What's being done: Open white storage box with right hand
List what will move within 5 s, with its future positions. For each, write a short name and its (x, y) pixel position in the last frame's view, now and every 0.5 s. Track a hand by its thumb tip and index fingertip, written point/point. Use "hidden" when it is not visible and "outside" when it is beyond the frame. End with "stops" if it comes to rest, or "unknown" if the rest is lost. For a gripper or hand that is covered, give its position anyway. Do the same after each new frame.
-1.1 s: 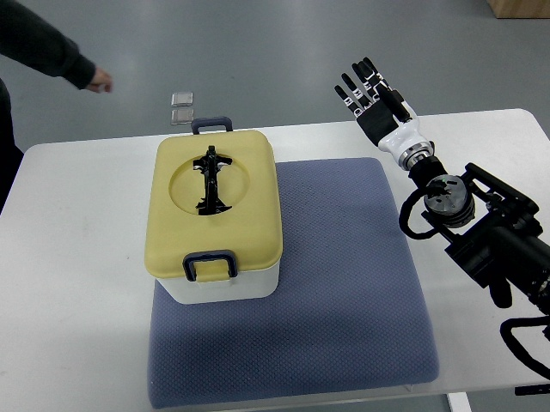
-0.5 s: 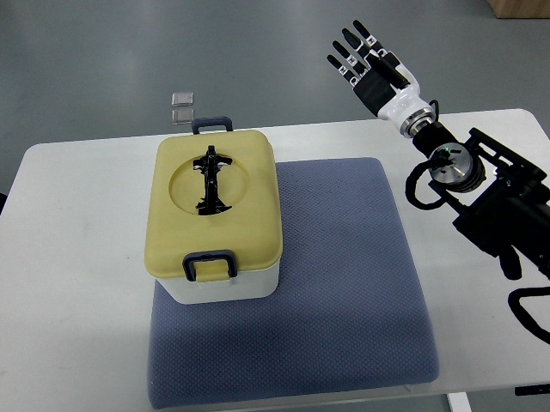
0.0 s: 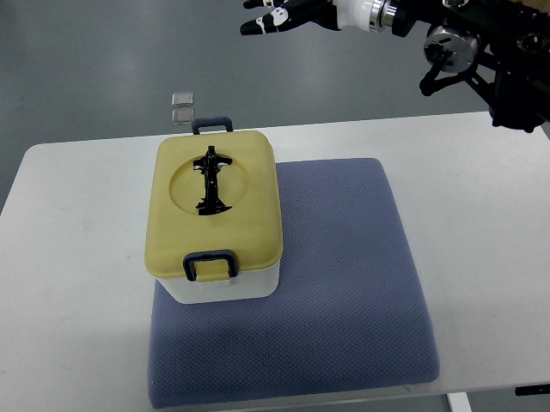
yellow box lid with black handle: (214, 202) (214, 202) (214, 202) (214, 202) (223, 183) (247, 138) (351, 113) (379, 161) (364, 218) (346, 239) (345, 244)
right robot hand: (242, 30)/(245, 4) (248, 149)/(168, 101) (248, 173)/(172, 136) (232, 178)/(175, 154) (233, 153)/(203, 150) (257, 100)/(230, 99) (355, 74)/(329, 71) (392, 129)/(367, 124) (373, 190)/(349, 186) (360, 215)/(319, 190) (375, 168)/(328, 109)

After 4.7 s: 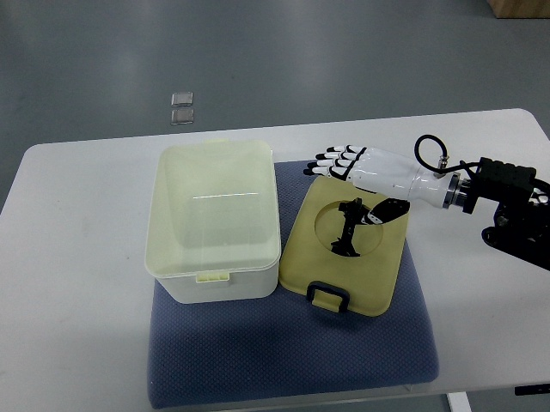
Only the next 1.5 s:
right robot hand: (363, 220)/(305, 172) (383, 132)/(344, 65) (381, 21)/(359, 11) (456, 108)/(407, 48)

